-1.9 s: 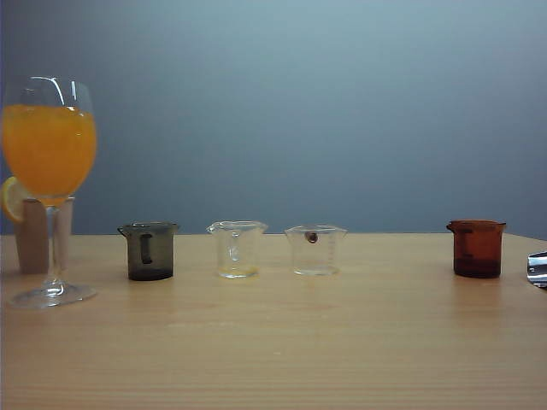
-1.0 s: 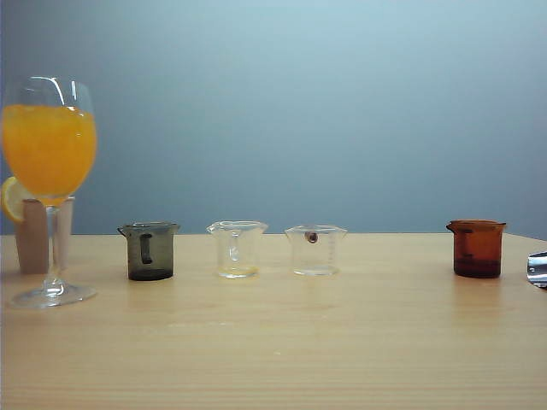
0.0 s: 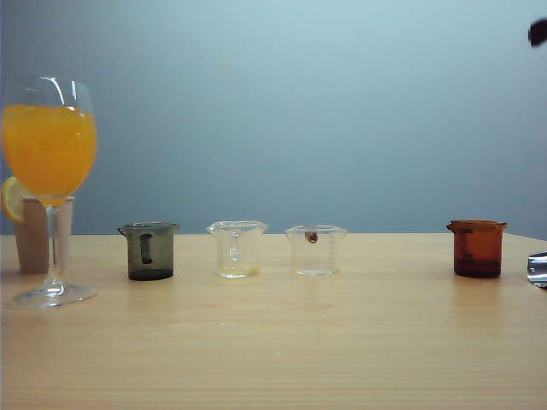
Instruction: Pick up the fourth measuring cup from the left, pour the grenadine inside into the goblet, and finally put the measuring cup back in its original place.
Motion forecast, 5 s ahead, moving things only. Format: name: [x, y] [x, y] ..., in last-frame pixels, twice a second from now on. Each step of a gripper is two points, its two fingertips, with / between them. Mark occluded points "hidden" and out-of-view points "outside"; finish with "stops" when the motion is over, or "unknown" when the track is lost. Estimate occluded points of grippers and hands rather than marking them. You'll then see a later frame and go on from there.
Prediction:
amber measuring cup: [477, 248] [477, 248] [477, 248] [477, 248] [477, 248] [477, 248] [477, 248] [477, 248] [473, 248] [471, 246] [466, 230]
robot's right gripper: outside [526, 193]/[530, 193] [472, 231]/[539, 237] [453, 239]/[521, 245] [444, 246]/[510, 251] [439, 256]/[504, 260] [440, 253]/[503, 259] [433, 254]/[494, 261] [442, 253]/[484, 257] [445, 251]/[480, 255] [440, 235]/[474, 239]

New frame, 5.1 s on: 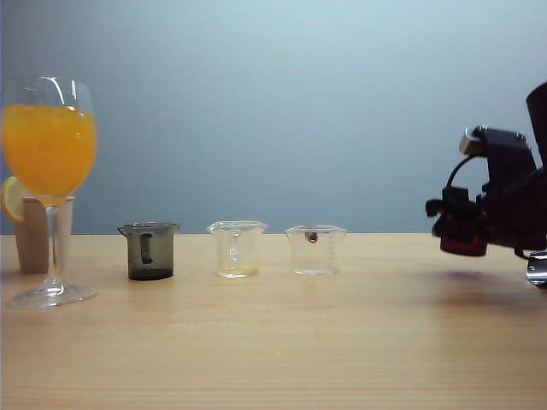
amber measuring cup: [466, 227] [461, 171] [434, 117] [388, 52] [312, 33] [247, 33] [193, 34] [159, 37] [135, 45] [118, 45] [106, 45]
robot's right gripper: [439, 229]/[473, 233] [434, 172]/[468, 177] [419, 113]/[452, 123] [353, 43]/[383, 57] [275, 25]/[305, 42] [207, 32]/[239, 49] [141, 27]/[176, 44] [119, 37]/[156, 49] [99, 50]/[137, 59] [84, 49]/[122, 56] [72, 51]/[110, 51]

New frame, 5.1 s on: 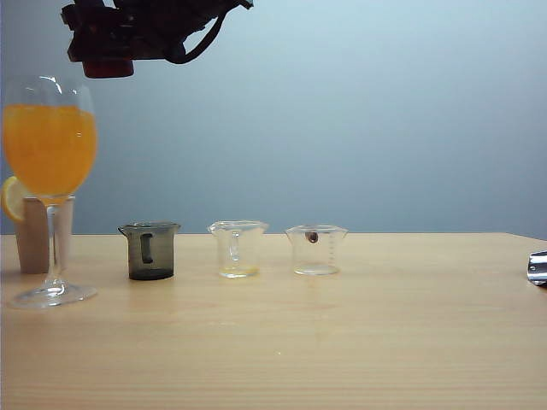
amber measuring cup: [105, 45] [93, 43] [88, 42] [85, 41] [72, 37] [67, 35] [67, 34] [67, 36] [71, 39] stops
robot's right gripper: [72, 51]/[109, 51] [58, 49]/[94, 43] [58, 52]/[91, 40] [59, 54]/[88, 37] [49, 53]/[75, 31] [49, 55]/[70, 27] [50, 56]/[69, 26] [54, 65]/[70, 33] [60, 72]/[74, 39] stops

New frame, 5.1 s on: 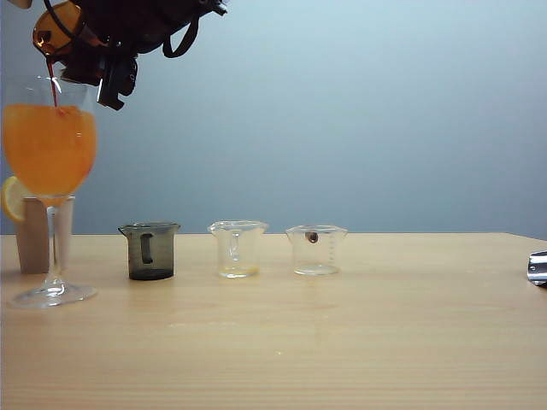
amber measuring cup: [73, 36] [72, 32] [72, 32] [72, 29] [71, 26] [72, 27] [73, 27] [74, 28] [74, 28] [70, 26] [70, 25]
robot's right gripper: [62, 70]/[72, 34] [61, 67]/[70, 30] [62, 68]/[69, 29] [63, 64]/[68, 24] [63, 60]/[67, 19] [64, 61]/[64, 18] [65, 61]/[63, 18] [66, 61]/[61, 17] [65, 61]/[56, 15] [56, 58]/[47, 11] [57, 56]/[47, 9]

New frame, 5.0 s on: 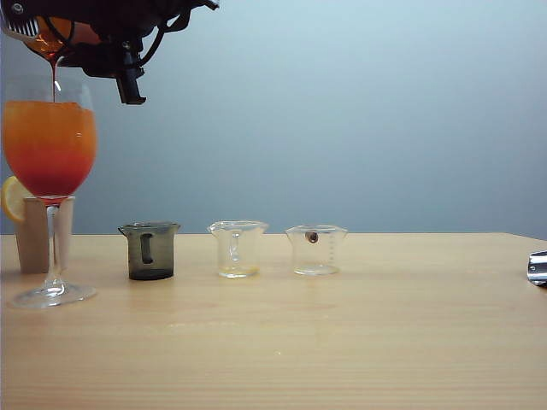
amber measuring cup: [70, 25] [71, 25] [72, 25] [73, 26] [74, 27] [72, 26] [89, 21] [184, 21] [299, 31] [379, 111] [413, 178]
robot's right gripper: [57, 56]/[47, 9] [58, 54]/[46, 6] [58, 54]/[46, 7] [60, 55]/[47, 7] [60, 54]/[47, 7] [61, 54]/[47, 7] [68, 51]/[79, 14] [170, 26]/[198, 13] [289, 43]/[317, 36] [361, 125]/[394, 117] [398, 185]/[432, 179]

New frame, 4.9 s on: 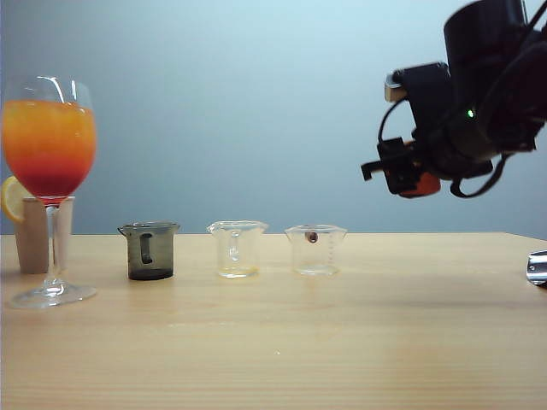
amber measuring cup: [415, 169] [409, 213] [403, 238] [397, 241] [392, 242] [393, 241] [393, 245] [389, 246] stops
robot's right gripper: [395, 175]/[430, 168] [392, 225]/[425, 220] [381, 243]/[413, 239] [377, 248]/[409, 243] [369, 249]/[416, 242] [367, 245]/[424, 237] [366, 250]/[423, 244] [360, 242]/[417, 237] [362, 244]/[419, 239] [372, 248]/[431, 243] [419, 165]/[430, 166]

